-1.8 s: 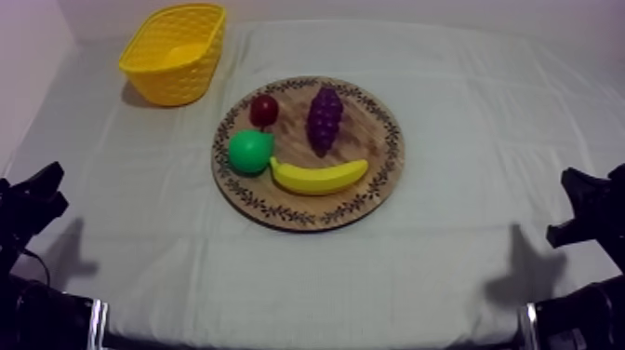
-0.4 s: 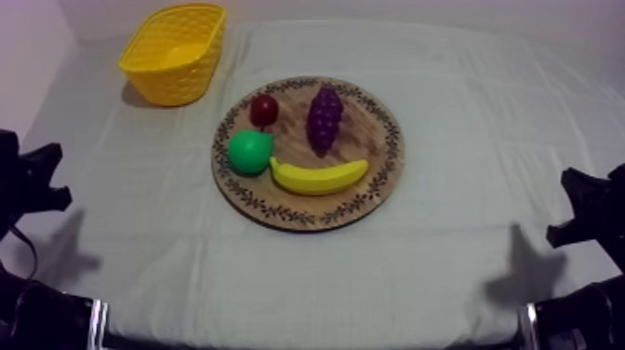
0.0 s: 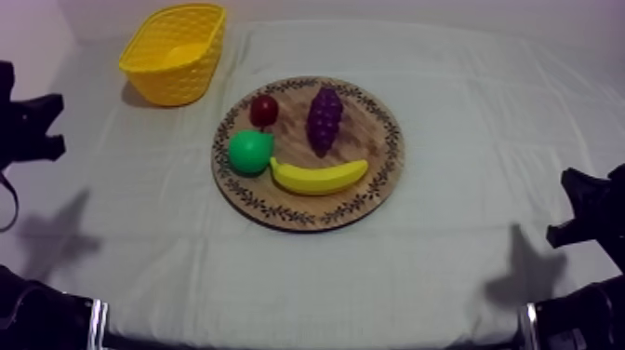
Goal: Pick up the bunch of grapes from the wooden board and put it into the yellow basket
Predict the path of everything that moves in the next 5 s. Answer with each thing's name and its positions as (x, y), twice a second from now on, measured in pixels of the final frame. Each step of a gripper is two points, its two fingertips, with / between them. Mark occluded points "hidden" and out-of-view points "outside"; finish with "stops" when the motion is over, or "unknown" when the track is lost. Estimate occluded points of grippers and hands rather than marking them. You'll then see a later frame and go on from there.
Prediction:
robot's left gripper: (62, 108)/(62, 108) (74, 38)/(74, 38) outside outside outside (345, 30)/(345, 30) (341, 44)/(341, 44) (322, 56)/(322, 56) (324, 63)/(324, 63) (313, 68)/(325, 67) (290, 70)/(348, 64)

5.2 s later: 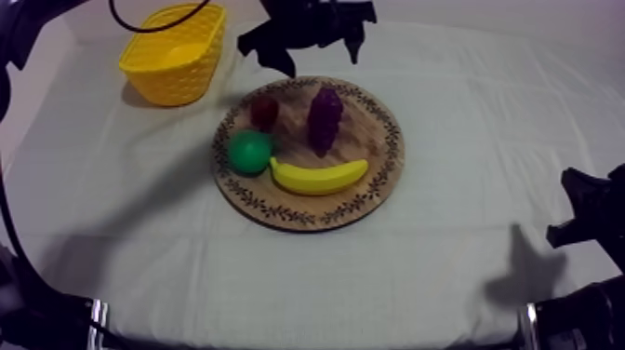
purple bunch of grapes: (324, 119) (324, 119) (324, 119) (324, 119) (324, 119) (321, 119) (320, 118) (311, 108) (272, 102) (226, 97) (180, 92)
robot's left gripper: (290, 71)/(353, 64) (289, 86)/(347, 83) (291, 102)/(344, 102) (298, 110)/(348, 112) (299, 118)/(347, 121) (298, 122)/(338, 124) (302, 121)/(335, 122) (297, 108)/(330, 111) (284, 82)/(319, 90) (255, 68)/(292, 82) (183, 92)/(216, 103)

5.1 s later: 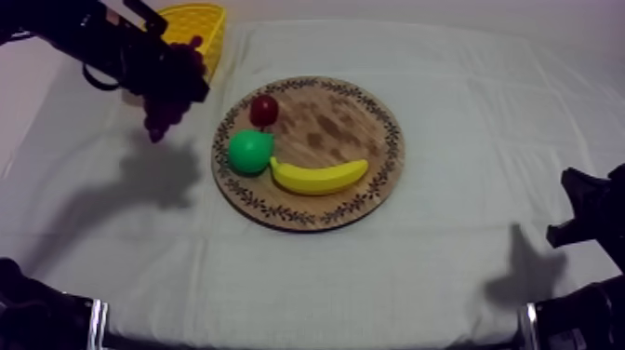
purple bunch of grapes: (171, 91) (135, 48) (140, 17) (159, 11) (167, 26) (174, 41) (178, 50) (180, 55) stops
robot's left gripper: (170, 90)/(203, 99) (123, 50)/(156, 48) (138, 21)/(169, 17) (155, 19)/(184, 14) (163, 39)/(191, 36) (168, 45)/(195, 41) (159, 48)/(200, 43) (152, 34)/(188, 30) (127, 17)/(146, 14) (83, 46)/(91, 44) (61, 132)/(61, 132)

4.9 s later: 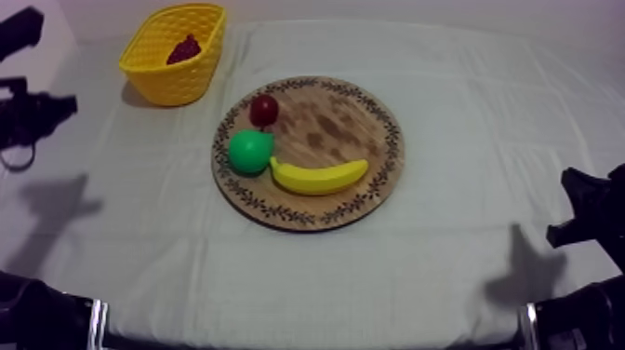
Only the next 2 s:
robot's left gripper: (66, 113)/(68, 112) (63, 179)/(63, 179) (59, 170)/(59, 170) (64, 171)/(64, 171) (65, 171)/(65, 171)

